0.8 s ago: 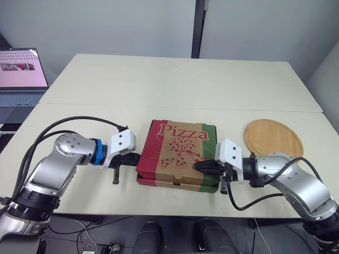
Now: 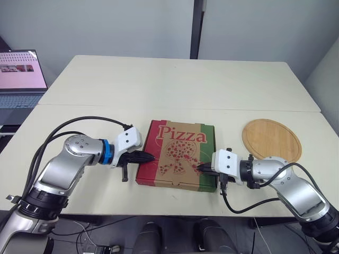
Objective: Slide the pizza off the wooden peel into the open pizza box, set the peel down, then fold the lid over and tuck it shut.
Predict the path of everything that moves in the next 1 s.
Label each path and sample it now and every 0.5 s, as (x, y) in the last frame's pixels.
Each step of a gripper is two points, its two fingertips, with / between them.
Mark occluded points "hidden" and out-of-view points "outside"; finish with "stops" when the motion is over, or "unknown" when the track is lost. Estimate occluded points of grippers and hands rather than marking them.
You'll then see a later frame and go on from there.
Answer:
left gripper: (155, 159)/(155, 157) (137, 142)/(137, 141) (139, 160)/(138, 159)
right gripper: (197, 167)/(197, 169) (218, 138)/(218, 139) (216, 146)/(216, 147)

